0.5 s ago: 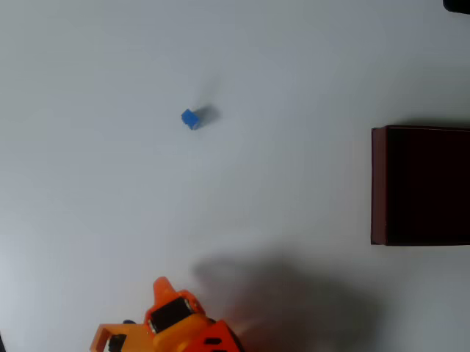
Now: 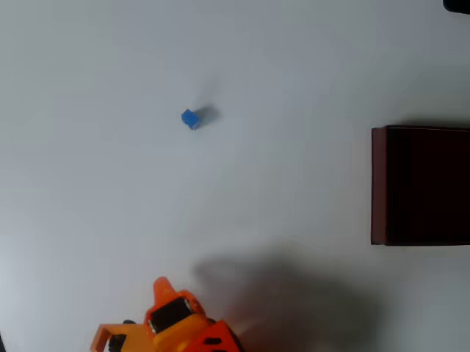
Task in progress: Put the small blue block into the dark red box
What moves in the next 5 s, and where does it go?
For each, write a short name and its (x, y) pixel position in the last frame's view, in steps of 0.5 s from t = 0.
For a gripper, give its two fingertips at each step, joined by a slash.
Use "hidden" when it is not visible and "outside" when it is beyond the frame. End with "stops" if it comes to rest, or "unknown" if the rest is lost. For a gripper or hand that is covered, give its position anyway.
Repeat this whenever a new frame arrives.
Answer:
orange robot gripper: (161, 279)/(162, 282) (164, 268)/(162, 278) (167, 258)/(162, 273) (170, 241)/(164, 262) (178, 200)/(176, 223) (186, 159)/(189, 184) (188, 136)/(195, 161) (188, 124)/(196, 149) (187, 112)/(198, 137) (184, 105)/(196, 130) (184, 109)/(194, 127)

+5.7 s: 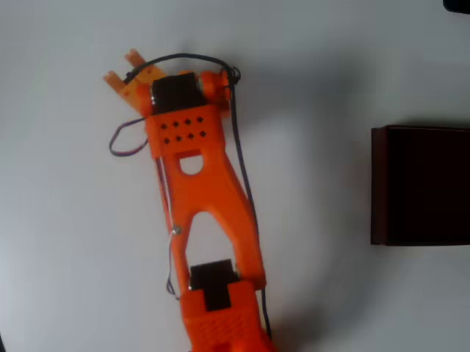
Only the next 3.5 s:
orange robot gripper: (189, 115)/(197, 125) (195, 116)/(202, 125) (200, 117)/(206, 126) (305, 160)/(311, 170) (410, 203)/(415, 214) (396, 229)/(400, 240) (302, 245)/(305, 253) (209, 261)/(210, 266)

